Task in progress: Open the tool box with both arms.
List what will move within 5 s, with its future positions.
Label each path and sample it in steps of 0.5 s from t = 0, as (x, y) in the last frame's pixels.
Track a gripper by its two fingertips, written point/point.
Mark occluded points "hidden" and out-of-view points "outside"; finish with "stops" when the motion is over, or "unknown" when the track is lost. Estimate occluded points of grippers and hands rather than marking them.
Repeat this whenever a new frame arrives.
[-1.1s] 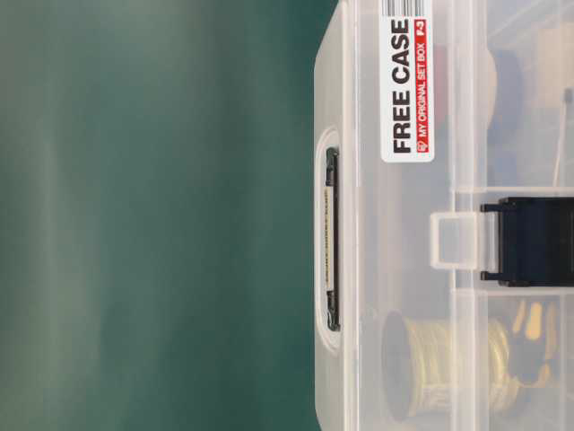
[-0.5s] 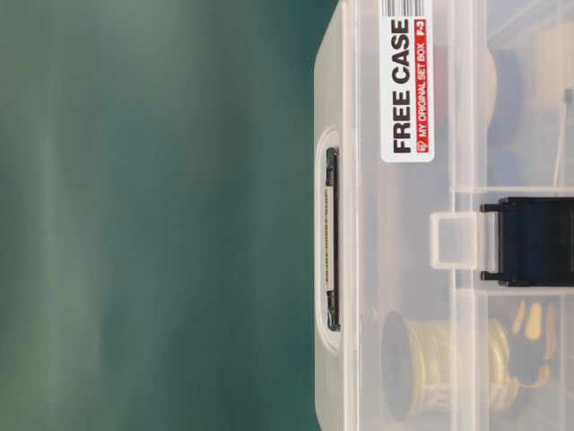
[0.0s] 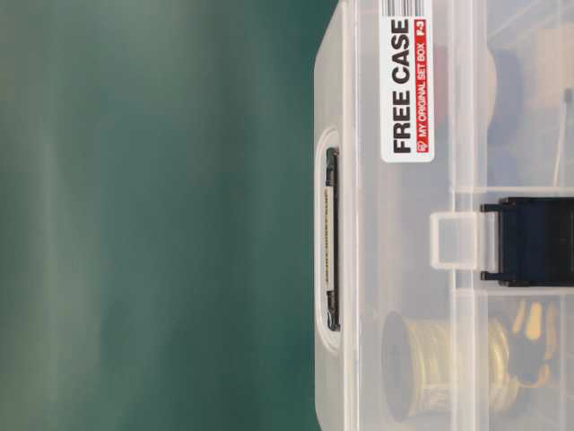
translucent plastic toolbox lid: (391, 220) (391, 219) (390, 220) (347, 219) (309, 222) (290, 225) (279, 231) (281, 235) (285, 237) (293, 237) (308, 236)
left gripper: outside outside outside outside outside (241, 9)/(250, 6) (226, 25)/(236, 22) (226, 42)/(234, 39) (234, 56)/(242, 54) (248, 65)/(255, 62) (257, 49)/(264, 46)

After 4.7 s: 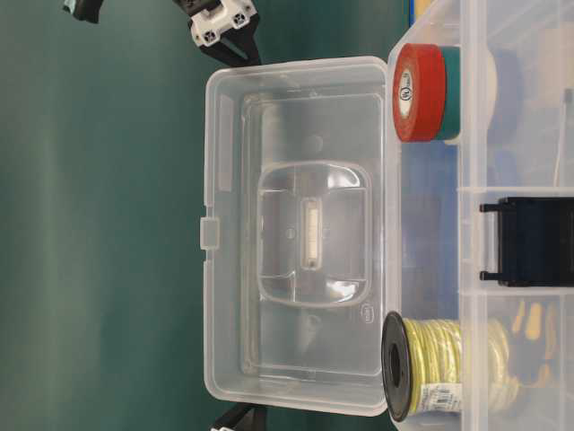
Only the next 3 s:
translucent plastic toolbox lid: (297, 236) (316, 236) stops
left gripper: (254, 67)/(261, 65) (259, 36)/(266, 31) (251, 13)/(259, 8) outside outside outside outside

